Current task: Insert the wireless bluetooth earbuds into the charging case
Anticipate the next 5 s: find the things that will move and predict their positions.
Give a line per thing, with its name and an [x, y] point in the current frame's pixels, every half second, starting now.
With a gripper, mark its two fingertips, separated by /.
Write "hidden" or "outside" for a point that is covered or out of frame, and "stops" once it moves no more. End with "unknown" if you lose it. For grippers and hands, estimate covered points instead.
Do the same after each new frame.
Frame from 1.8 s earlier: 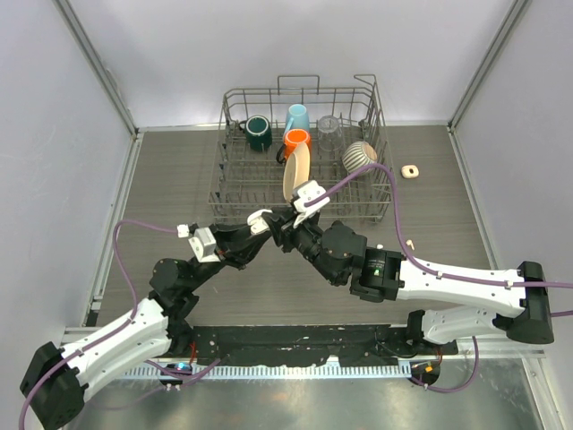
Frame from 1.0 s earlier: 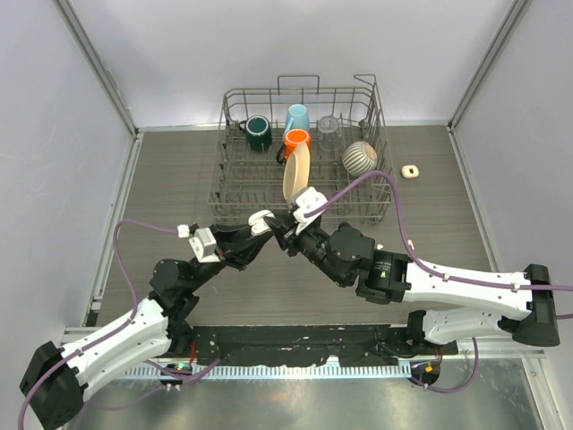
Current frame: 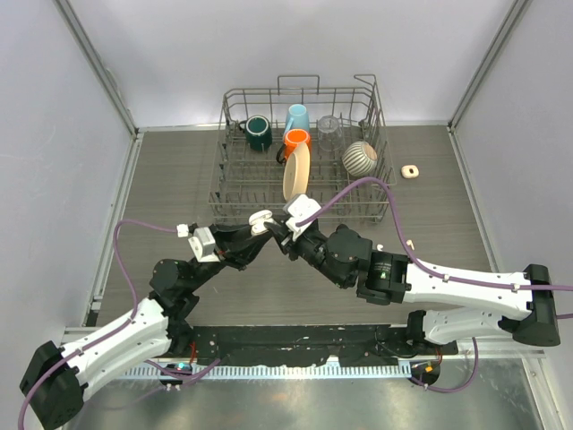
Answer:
white charging case: [261, 222] [258, 221] [255, 221] [249, 224] [251, 228] stops
robot's right gripper: [265, 223]/[271, 217] [260, 227]/[286, 205] [322, 177]/[356, 176] [362, 211]/[392, 219] [372, 241]/[397, 254] [368, 243]/[389, 253] [371, 241]/[389, 250] [372, 242]/[388, 250] [370, 243]/[383, 251] [369, 245]/[382, 251] [374, 242]/[388, 248]

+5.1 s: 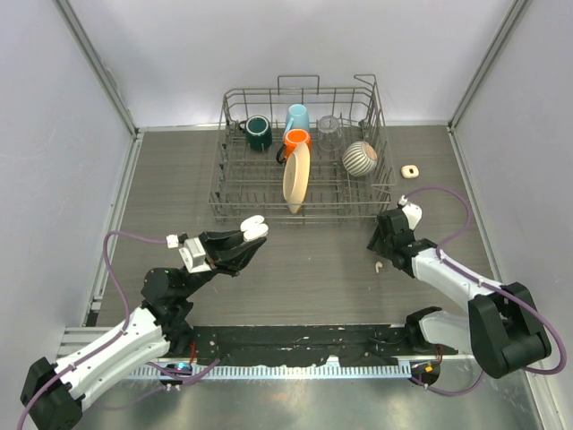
robot's right gripper: [374, 243]/[388, 249] [375, 244]/[387, 249] [376, 244]/[386, 249] [378, 244]/[386, 248] [379, 244]/[384, 246] [379, 240]/[384, 242] [370, 231]/[375, 233] [343, 264]/[349, 265] [341, 274]/[347, 275] stops

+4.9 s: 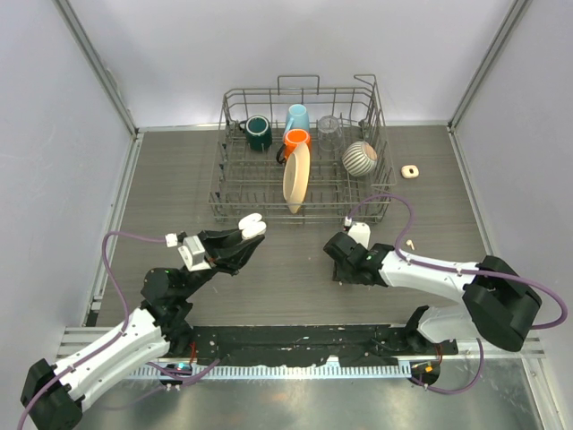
robot's right gripper: [338, 275]/[349, 276] [340, 275]/[346, 275] [336, 270]/[342, 270] [310, 226]/[316, 226] [290, 208]/[297, 206] [269, 212]/[275, 210] [258, 217]/[264, 214] [255, 219]/[261, 217] stops

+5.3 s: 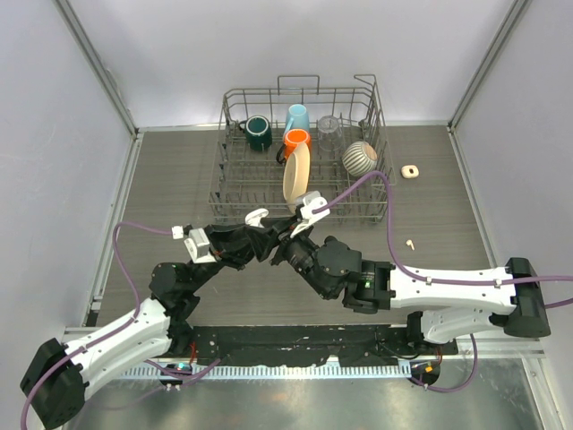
white charging case: [257, 221] [254, 221] [257, 228] [261, 234] [265, 237] [266, 237] [267, 237] [265, 237] [267, 246] [270, 266] [269, 277]
robot's left gripper: [264, 222]/[269, 229] [261, 222]/[266, 230] [263, 227]/[268, 235] [267, 234]/[270, 243] [270, 238]/[274, 247] [271, 237]/[275, 245] [271, 236]/[275, 244] [269, 232]/[273, 240] [270, 244]/[274, 250] [273, 276]/[276, 277] [269, 280]/[273, 277]
robot's right gripper: [246, 225]/[262, 217] [255, 218]/[272, 208] [297, 174]/[320, 177] [271, 194]/[294, 190] [262, 207]/[283, 200] [258, 217]/[278, 208] [259, 220]/[278, 211] [260, 225]/[280, 216] [291, 206]/[316, 203] [304, 199]/[329, 201] [309, 199]/[334, 201]

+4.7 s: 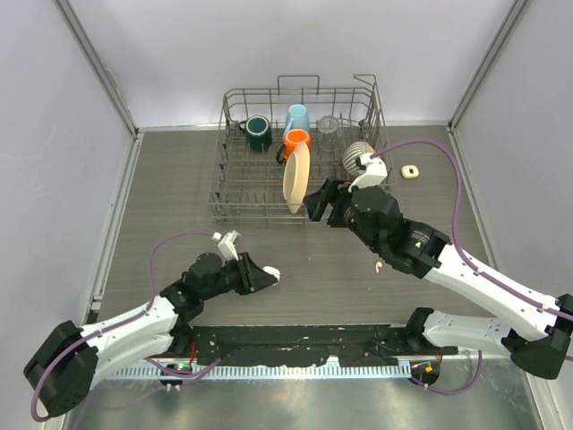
robot's left gripper: [272, 279]/[276, 278] [268, 282]/[273, 280] [271, 278]/[277, 275] [256, 276]/[268, 270] [239, 255]/[252, 250] [233, 248]/[257, 245] [238, 250]/[262, 247] [237, 244]/[258, 243] [232, 243]/[254, 240] stops
robot's right gripper: [306, 199]/[331, 200] [309, 199]/[334, 201] [321, 194]/[349, 195] [337, 190]/[367, 190] [380, 176]/[415, 187] [403, 178]/[431, 199] [423, 168]/[439, 196] [430, 148]/[440, 175] [422, 162]/[431, 185] [417, 161]/[425, 182] [408, 161]/[416, 180]

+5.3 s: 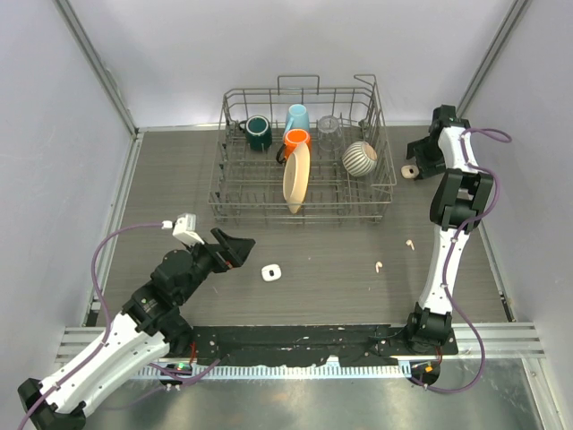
beige charging case: [409, 171] [409, 171] [409, 171] [408, 180] [431, 169] [426, 145] [377, 154] [326, 183] [291, 202] stops
robot's left gripper: [231, 245]/[253, 240] [228, 244]/[249, 238] [226, 242]/[247, 238] [218, 239]/[240, 234] [232, 239]/[251, 236] [245, 229]/[262, 237] [252, 216]/[270, 226] [257, 206]/[275, 217] [273, 205]/[287, 216] [282, 201]/[294, 209] [287, 198]/[296, 204]
robot's right gripper: [408, 160]/[416, 179] [408, 160]/[414, 178] [409, 165]/[414, 180] [410, 175]/[414, 187] [438, 162]/[440, 177] [454, 125]/[458, 141] [345, 164]/[352, 175] [306, 190]/[309, 203] [294, 192]/[295, 206] stops

